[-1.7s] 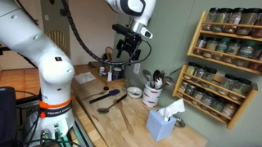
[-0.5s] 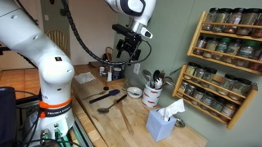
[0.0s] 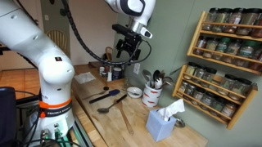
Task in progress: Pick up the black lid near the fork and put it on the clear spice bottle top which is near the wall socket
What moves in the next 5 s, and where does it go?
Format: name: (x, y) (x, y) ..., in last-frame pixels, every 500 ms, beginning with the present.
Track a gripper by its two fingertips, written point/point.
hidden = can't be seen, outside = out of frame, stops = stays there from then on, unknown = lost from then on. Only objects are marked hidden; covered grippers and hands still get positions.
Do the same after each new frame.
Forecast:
gripper: (129, 66)/(119, 59) (117, 59)/(105, 55) (116, 56)/(104, 54) (118, 57)/(107, 56) (114, 66)/(103, 66) (109, 74)/(98, 74) (108, 79)/(98, 80) (107, 83)/(98, 83) (109, 82)/(99, 82) (110, 84)/(100, 84) (111, 86)/(101, 86)

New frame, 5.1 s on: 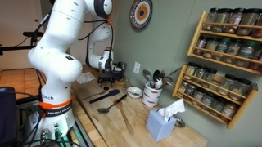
small black lid: (106, 88) (106, 88) (106, 88) (107, 85) (112, 78) (119, 73) (120, 72) (123, 72) (125, 73) (126, 75) (127, 77)
gripper: (111, 86)/(101, 87) (110, 87)/(101, 88) (109, 88)/(103, 89) (110, 86)/(105, 86) (117, 79)/(111, 79) (124, 73)/(118, 72) (125, 72)/(119, 72) (126, 72)/(121, 71) (128, 75)/(123, 74) (129, 77)/(125, 75) (131, 78)/(126, 77)

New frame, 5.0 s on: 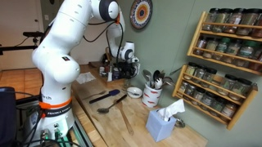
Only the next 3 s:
gripper: (131, 78)/(126, 77) (130, 79)/(126, 77) (131, 79)/(125, 77) (132, 78)/(124, 76) (129, 76)/(122, 72) (120, 70)/(112, 66) (116, 66)/(108, 62)

